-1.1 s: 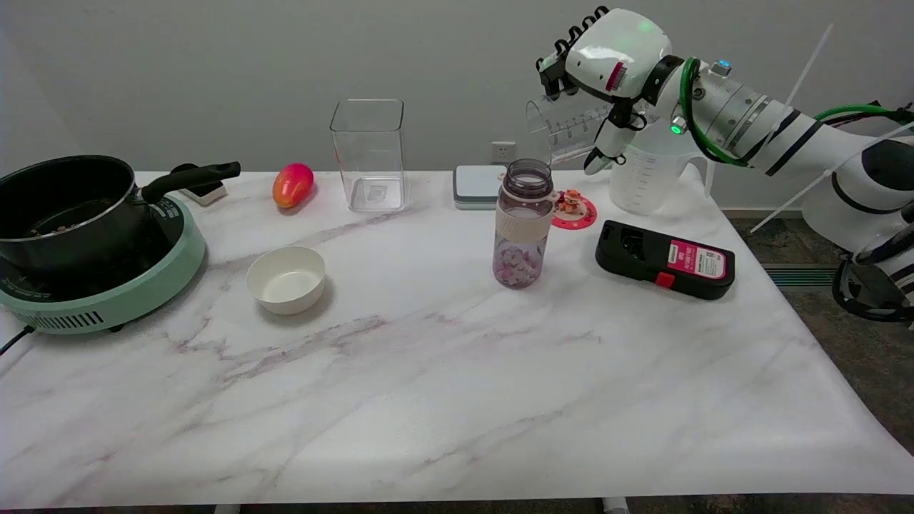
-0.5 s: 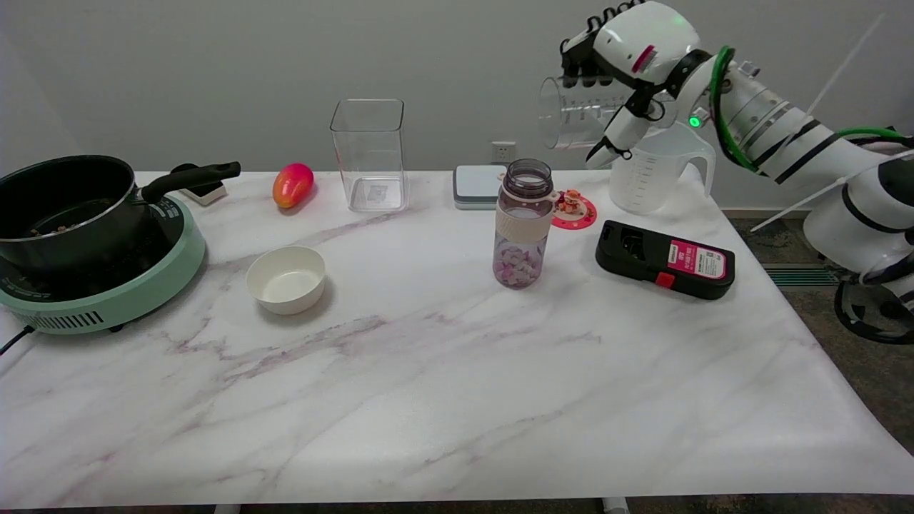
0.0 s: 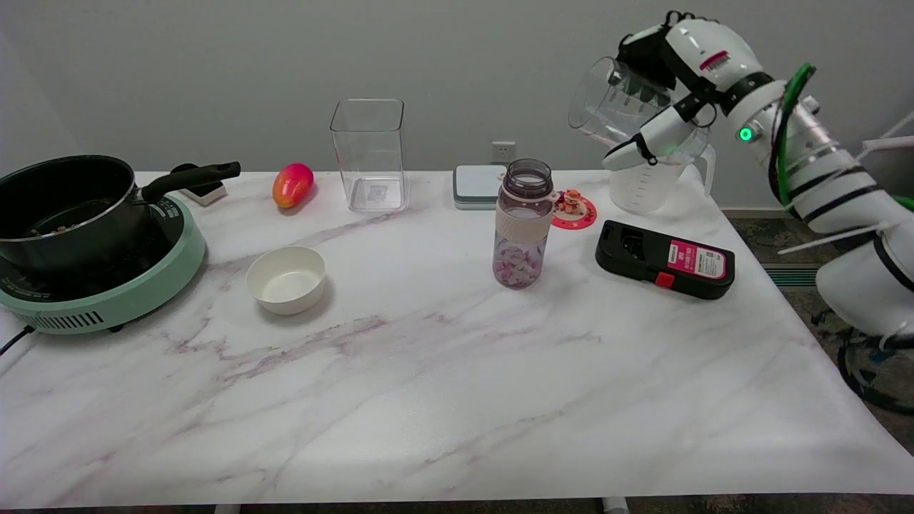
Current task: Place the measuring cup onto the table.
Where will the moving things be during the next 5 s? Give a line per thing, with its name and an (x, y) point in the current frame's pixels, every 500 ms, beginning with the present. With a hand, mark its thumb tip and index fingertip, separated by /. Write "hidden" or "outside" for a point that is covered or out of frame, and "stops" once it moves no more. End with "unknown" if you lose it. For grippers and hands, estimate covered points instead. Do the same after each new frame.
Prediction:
clear measuring cup: (638, 114) (635, 154) (631, 193) (618, 231) (591, 265) (563, 290) (531, 301) (513, 303) (506, 303) (508, 307) (504, 314)
white five-fingered robot hand: (606, 164)/(617, 74) (608, 194)/(614, 113) (610, 223)/(611, 151) (598, 258)/(601, 188) (564, 299)/(579, 222) (531, 333)/(553, 249) (498, 354)/(521, 264) (481, 353)/(502, 265) (478, 347)/(493, 263) (483, 346)/(494, 264) (478, 353)/(490, 271)

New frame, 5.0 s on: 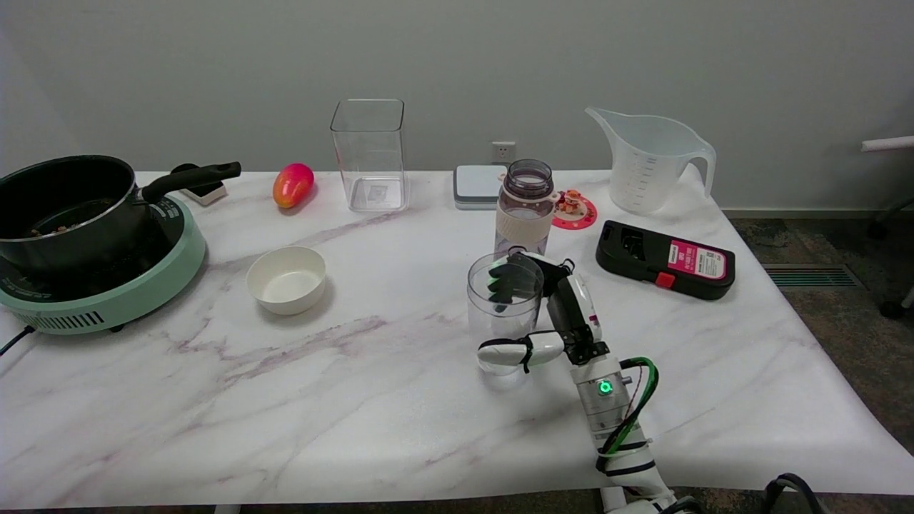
clear measuring cup: (504, 314) (500, 324) (499, 328) (498, 327) (498, 325) (499, 322) (504, 322) (519, 324) stops
white five-fingered robot hand: (478, 353)/(490, 271) (474, 360)/(486, 280) (475, 355)/(486, 282) (476, 353)/(486, 283) (475, 351)/(486, 281) (474, 350)/(486, 280) (479, 352)/(489, 275) (494, 371)/(498, 254) (510, 380)/(517, 244) (548, 372)/(560, 233) (606, 336)/(624, 230)

